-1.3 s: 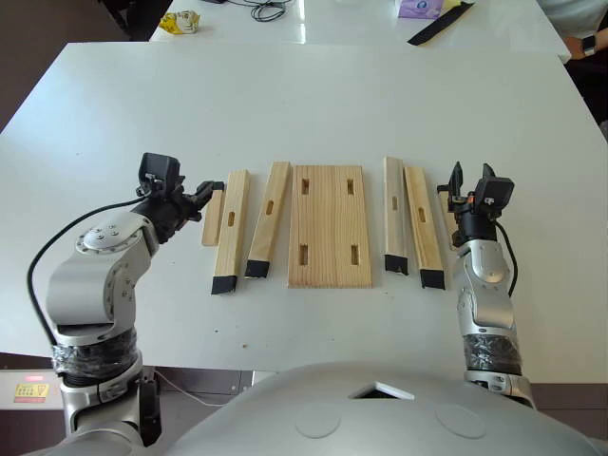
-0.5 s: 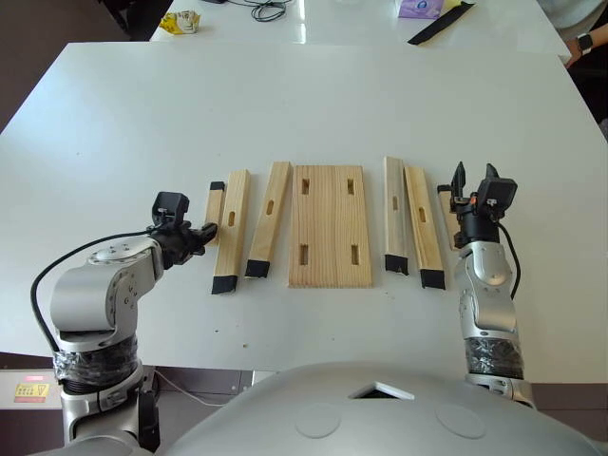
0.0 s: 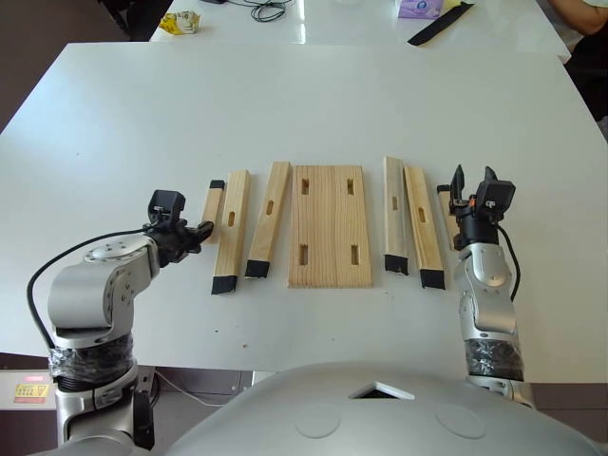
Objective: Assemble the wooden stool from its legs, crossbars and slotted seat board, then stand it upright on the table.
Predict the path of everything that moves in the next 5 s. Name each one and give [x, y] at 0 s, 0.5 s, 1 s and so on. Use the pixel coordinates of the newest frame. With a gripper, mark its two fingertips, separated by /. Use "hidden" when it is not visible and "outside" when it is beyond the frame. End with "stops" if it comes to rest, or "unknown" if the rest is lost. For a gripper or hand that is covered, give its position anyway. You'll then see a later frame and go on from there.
short wooden crossbar with black tip: [212, 212] [209, 211] [207, 210] [204, 209] [198, 147] [192, 85] [256, 94] [336, 121] [375, 139] [380, 147] [390, 138]
left gripper: [206, 222]/[214, 223] [204, 220]/[213, 222] [201, 218]/[212, 221] [199, 216]/[212, 220] [190, 155]/[205, 161] [180, 95]/[199, 101] [240, 105]/[256, 117] [317, 133]/[330, 151] [353, 150]/[364, 170] [357, 155]/[368, 177] [345, 168]/[356, 194]
right gripper: [460, 164]/[486, 166] [458, 165]/[484, 167] [455, 166]/[482, 168] [453, 167]/[480, 168] [457, 143]/[484, 141] [461, 118]/[488, 113] [430, 132]/[447, 111] [390, 156]/[394, 116] [367, 166]/[363, 121] [359, 168]/[353, 137] [366, 157]/[363, 134]

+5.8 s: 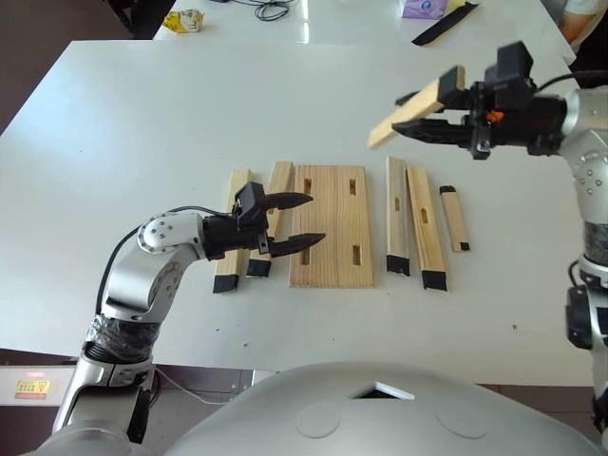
short wooden crossbar with black tip: [418, 107] [455, 197] [446, 198] [441, 205] [442, 209] [439, 204] [437, 205] stops
left gripper: [313, 199]/[326, 236] [301, 183]/[318, 217] [302, 182]/[320, 215] [304, 182]/[322, 216] [305, 186]/[324, 221] [311, 190]/[328, 225] stops
right gripper: [391, 126]/[395, 102] [440, 210]/[439, 190] [431, 210]/[431, 190] [428, 217]/[428, 198] [428, 222]/[428, 204] [425, 217]/[424, 199] [419, 225]/[420, 202] [414, 232]/[417, 206] [417, 210]/[421, 177] [400, 172]/[408, 137] [402, 134]/[408, 100]

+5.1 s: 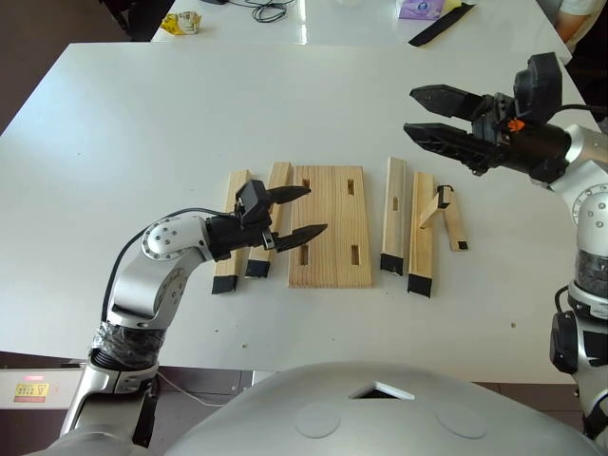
short wooden crossbar with black tip: [434, 207] [434, 204] [434, 204] [433, 204] [433, 203] [430, 197] [430, 197] [431, 196] [435, 195] [432, 193] [427, 180]
slotted wooden leg with black tip: [421, 235] [421, 231] [420, 230] [420, 229] [420, 228] [419, 222] [419, 222] [420, 222] [422, 221] [421, 219] [420, 207]
left gripper: [312, 190]/[328, 225] [308, 188]/[324, 223] [300, 189]/[319, 222] [294, 191]/[315, 222] [297, 196]/[316, 227] [293, 199]/[313, 229] [291, 199]/[312, 228] [290, 198]/[312, 227] [290, 197]/[312, 227] [291, 195]/[313, 225] [286, 187]/[309, 215]
right gripper: [404, 126]/[409, 93] [395, 168]/[402, 144] [399, 245]/[402, 218] [403, 307]/[403, 278] [408, 306]/[412, 279] [427, 282]/[433, 254] [423, 262]/[440, 237] [422, 254]/[443, 233] [424, 252]/[446, 232] [421, 242]/[442, 226] [422, 227]/[443, 214]

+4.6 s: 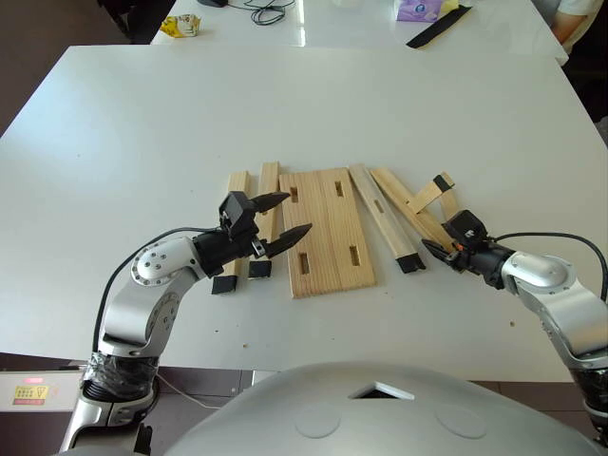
short wooden crossbar with black tip: [430, 193] [426, 177] [430, 141] [444, 76] [453, 33] [450, 37] [440, 60] [444, 68] [446, 74] [429, 65] [385, 114]
slotted wooden leg with black tip: [419, 218] [420, 205] [420, 173] [399, 117] [366, 82] [347, 93] [327, 119] [329, 123] [335, 131] [323, 122] [293, 151]
left gripper: [291, 195]/[313, 224] [285, 185]/[308, 213] [271, 166]/[297, 188] [279, 137]/[306, 155] [327, 112]/[345, 135] [347, 96]/[361, 120] [358, 100]/[371, 125] [363, 107]/[371, 126] [367, 115]/[376, 135] [354, 105]/[363, 123] [322, 137]/[332, 159]
right gripper: [422, 239]/[442, 225] [422, 224]/[444, 211] [423, 195]/[446, 181] [418, 155]/[441, 135] [415, 142]/[431, 113] [411, 156]/[421, 124] [396, 181]/[402, 147] [394, 188]/[399, 155] [397, 194]/[401, 161] [397, 218]/[412, 173] [402, 222]/[421, 181]

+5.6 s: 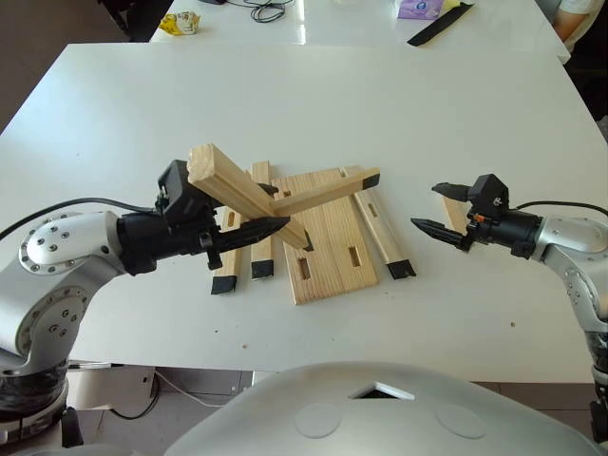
short wooden crossbar with black tip: [326, 191] [325, 229] [329, 236] [327, 247] [328, 250] [323, 237] [313, 232] [320, 241] [326, 248] [338, 252] [340, 255]
slotted wooden leg with black tip: [252, 198] [255, 237] [257, 242] [257, 254] [260, 255] [256, 238] [247, 228] [253, 235] [258, 239] [267, 246] [269, 253]
wooden seat board with four slots: [322, 235] [322, 235] [322, 235] [319, 238] [319, 236] [314, 225] [306, 219] [314, 225] [320, 230] [331, 235] [333, 236]
left gripper: [278, 189]/[291, 219] [280, 222]/[290, 253] [284, 228]/[294, 258] [284, 239]/[292, 270] [286, 241]/[293, 272] [282, 227]/[287, 257] [274, 220]/[277, 249] [281, 227]/[282, 257] [287, 232]/[287, 262] [297, 237]/[298, 268] [276, 244]/[283, 280]
right gripper: [410, 219]/[431, 188] [414, 217]/[436, 186] [413, 217]/[436, 186] [413, 219]/[435, 189] [411, 219]/[433, 188] [408, 218]/[429, 186] [407, 220]/[427, 188] [406, 219]/[425, 186] [404, 219]/[423, 186] [401, 222]/[419, 188] [400, 226]/[418, 193]

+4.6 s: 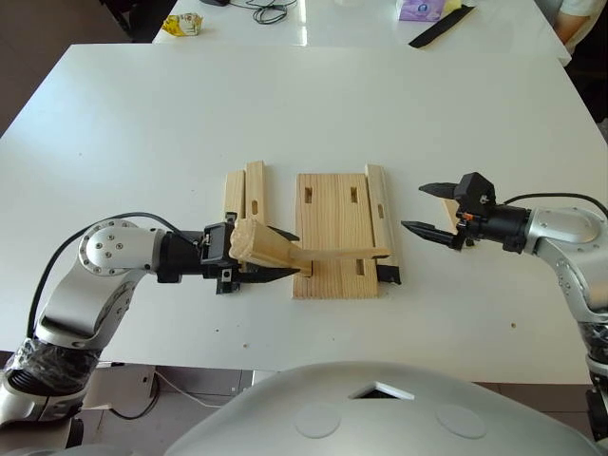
slotted wooden leg with black tip: [230, 232] [230, 232] [230, 232] [224, 232] [218, 232] [217, 230] [222, 228] [220, 152] [257, 56] [363, 55] [385, 65]
left gripper: [299, 238]/[300, 270] [271, 245]/[278, 283] [203, 215]/[231, 238] [202, 230]/[229, 247] [202, 246]/[227, 256] [201, 244]/[226, 251] [204, 246]/[224, 252] [202, 179]/[226, 185] [233, 93]/[259, 108] [323, 85]/[342, 116] [335, 110]/[350, 140]
right gripper: [401, 222]/[418, 188] [400, 227]/[418, 194] [419, 223]/[443, 193] [415, 225]/[439, 196] [410, 228]/[435, 200] [408, 224]/[433, 197] [408, 223]/[432, 196] [417, 193]/[445, 168] [420, 131]/[446, 106] [396, 68]/[409, 40] [387, 97]/[390, 50]

